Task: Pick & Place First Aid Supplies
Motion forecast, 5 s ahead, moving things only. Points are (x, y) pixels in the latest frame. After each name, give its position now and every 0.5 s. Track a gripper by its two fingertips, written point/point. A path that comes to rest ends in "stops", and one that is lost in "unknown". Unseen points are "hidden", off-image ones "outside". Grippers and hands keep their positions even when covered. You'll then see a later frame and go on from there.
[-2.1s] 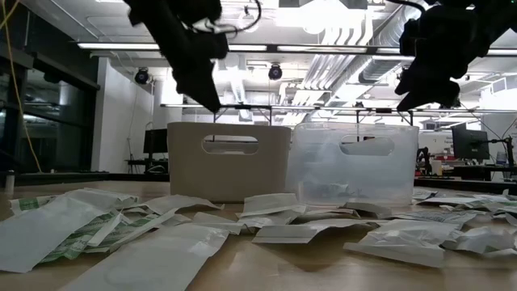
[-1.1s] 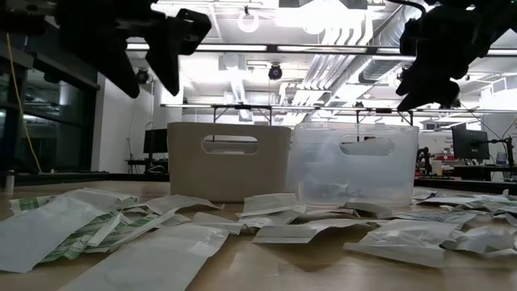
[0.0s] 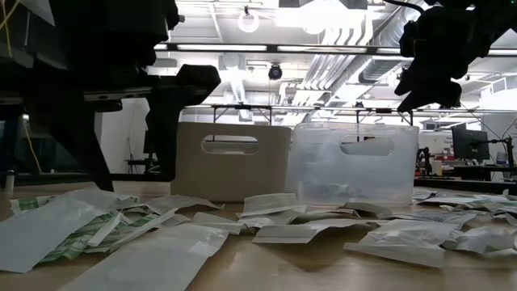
white wrapped bandage: (171, 205) (171, 205) (171, 203) (170, 202) (170, 200) (168, 197) (177, 183) (212, 139) (261, 74) (294, 75) (295, 92)
robot's left gripper: (168, 176)/(111, 192) (172, 175)/(116, 192) (170, 171)/(110, 190) (163, 209)/(101, 229) (130, 222)/(107, 228) (108, 229)/(107, 229) (134, 199)/(134, 199) (164, 149)/(163, 149) (240, 61)/(240, 61) (298, 75)/(298, 75) (299, 96)/(299, 96)

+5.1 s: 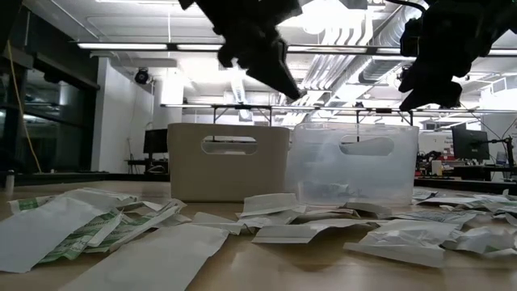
white wrapped bandage: (294, 95) (271, 124) hidden hidden hidden hidden hidden hidden hidden hidden hidden
robot's left gripper: (296, 99)/(296, 99) (261, 128)/(261, 128) (244, 139)/(244, 139) (245, 136)/(243, 136) (206, 104)/(201, 102) (158, 45)/(147, 37) (160, 76)/(112, 43) (141, 158)/(101, 154) (113, 186)/(70, 188) (112, 186)/(69, 188) (109, 192)/(64, 192)

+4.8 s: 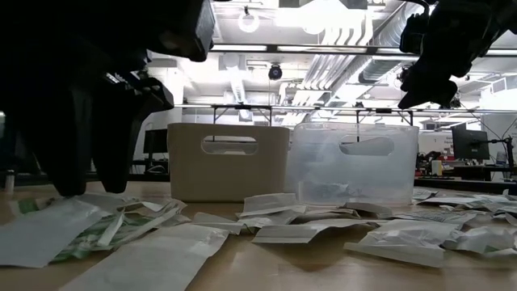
white wrapped bandage: (57, 226) (54, 229) (59, 227) (79, 217) (90, 178) (131, 127) (190, 113) (249, 100) (245, 123) (240, 143) hidden
long white bandage packet: (149, 261) (163, 261) (168, 261) (163, 261) (144, 260) stops
green-printed bandage packet: (76, 237) (71, 239) (69, 239) (56, 245) (44, 237) (39, 235) stops
green-printed bandage packet: (86, 221) (86, 223) (92, 223) (98, 220) (106, 219) stops
robot's left gripper: (114, 190)/(73, 192) (110, 203)/(65, 205) (102, 204)/(75, 205) (103, 185)/(93, 185) (101, 140)/(99, 139) (136, 89)/(134, 88) (195, 45)/(195, 44) (240, 86)/(240, 86) (240, 108)/(240, 108) (237, 133)/(237, 133) (237, 139)/(237, 139)

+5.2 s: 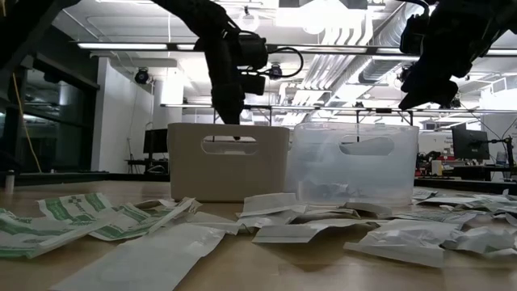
robot's left gripper: (237, 139)/(237, 139) (225, 119)/(223, 117) (196, 84)/(189, 81) (166, 42)/(157, 38) (123, 88)/(110, 79) (70, 152)/(66, 136) (84, 174)/(85, 158) (56, 157)/(52, 136) (121, 141)/(75, 145) (127, 141)/(72, 158) (114, 201)/(57, 223)
robot's right gripper: (403, 91)/(401, 107) (403, 91)/(401, 107) (404, 91)/(401, 107) (404, 91)/(402, 107) (403, 91)/(402, 107) (404, 91)/(402, 107) (404, 90)/(402, 107) (405, 92)/(405, 110) (413, 101)/(414, 117) (416, 103)/(418, 119) (419, 102)/(421, 120)

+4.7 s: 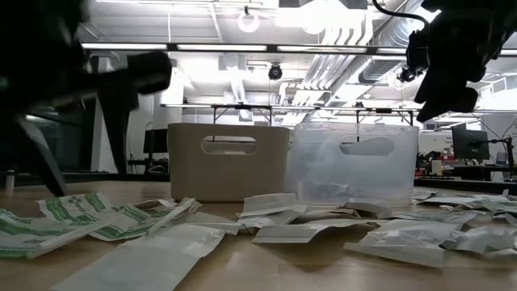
tan bandage in paper wrapper: (145, 209) (145, 209) (147, 209) (149, 209) (149, 211) (151, 190) (181, 111) (229, 46) (253, 67) (248, 95) (244, 124)
long white bandage packet: (142, 259) (142, 259) (142, 259) (153, 261) (158, 261) stops
green-printed bandage packet: (39, 235) (39, 235) (39, 235) (37, 237) (31, 238) stops
robot's left gripper: (123, 173)/(68, 193) (119, 205)/(59, 229) (112, 198)/(43, 229) (105, 221)/(54, 245) (84, 235)/(82, 236) (121, 178)/(121, 178) (139, 76)/(139, 76) (213, 3)/(213, 3) (245, 50)/(245, 50) (239, 96)/(239, 96) (232, 126)/(232, 126)

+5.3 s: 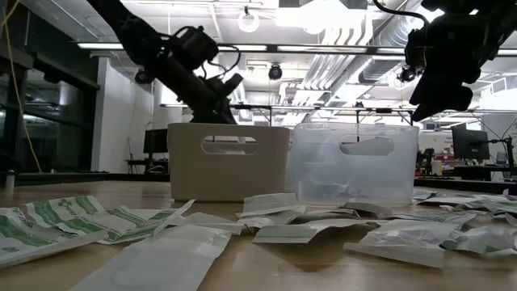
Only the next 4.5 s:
green-printed bandage packet: (101, 220) (101, 220) (101, 220) (101, 220) (101, 220) (100, 220) (98, 219) (94, 218) (86, 216) (86, 216)
robot's left gripper: (241, 133)/(241, 133) (238, 144)/(242, 140) (226, 131)/(233, 126) (211, 102)/(214, 95) (158, 88)/(160, 74) (87, 103)/(92, 79) (105, 157)/(124, 129) (84, 192)/(105, 166) (94, 175)/(114, 147) (47, 183)/(66, 159)

